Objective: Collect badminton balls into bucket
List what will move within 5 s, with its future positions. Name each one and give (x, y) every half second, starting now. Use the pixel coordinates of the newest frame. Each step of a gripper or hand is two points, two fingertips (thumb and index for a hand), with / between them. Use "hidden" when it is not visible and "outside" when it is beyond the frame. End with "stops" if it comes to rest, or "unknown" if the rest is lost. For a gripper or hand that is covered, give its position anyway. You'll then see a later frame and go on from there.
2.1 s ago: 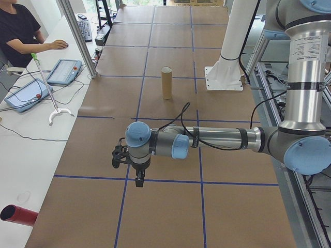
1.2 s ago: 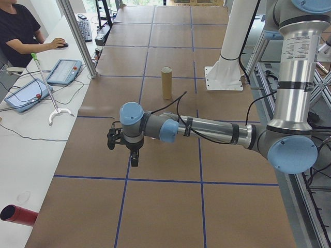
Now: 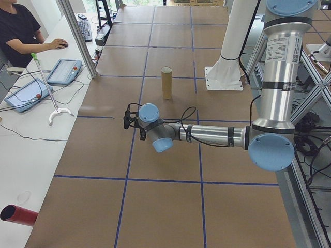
black robot gripper: (142, 140)/(143, 137) (148, 138)/(149, 134) (152, 137)/(153, 133) (153, 137)/(154, 133) (154, 137)/(155, 134) (154, 137)/(155, 134) (154, 136)/(155, 134) (155, 131)/(156, 129) (155, 122)/(155, 120) (150, 99)/(150, 97) (150, 81)/(151, 79)

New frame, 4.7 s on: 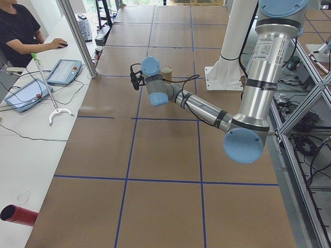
white shuttlecock: hidden (154, 70) (156, 66) (158, 60) (160, 57) (160, 59) (160, 60) (162, 61) (165, 61) (166, 63) (166, 67)
black robot gripper: (147, 90)/(148, 88) (153, 75)/(153, 73) (156, 65)/(157, 63) (159, 59)/(159, 57) (160, 56)/(161, 54) (161, 57)/(161, 55) (161, 59)/(161, 57) (163, 59)/(164, 57) (166, 60)/(166, 58) (167, 59)/(168, 57) (167, 59)/(169, 55)
person's hand: (63, 47)/(68, 44) (59, 42)/(63, 38) outside outside outside outside outside outside outside outside outside

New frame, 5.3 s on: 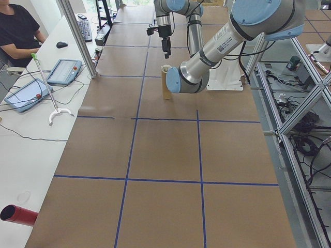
black robot gripper: (167, 58)/(169, 55) (154, 69)/(155, 65) (142, 79)/(141, 74) (133, 92)/(131, 88) (128, 109)/(125, 105) (124, 125)/(119, 122) (126, 149)/(122, 146) (130, 165)/(125, 163) (133, 178)/(129, 176) (136, 186)/(132, 184) (138, 187)/(135, 185)

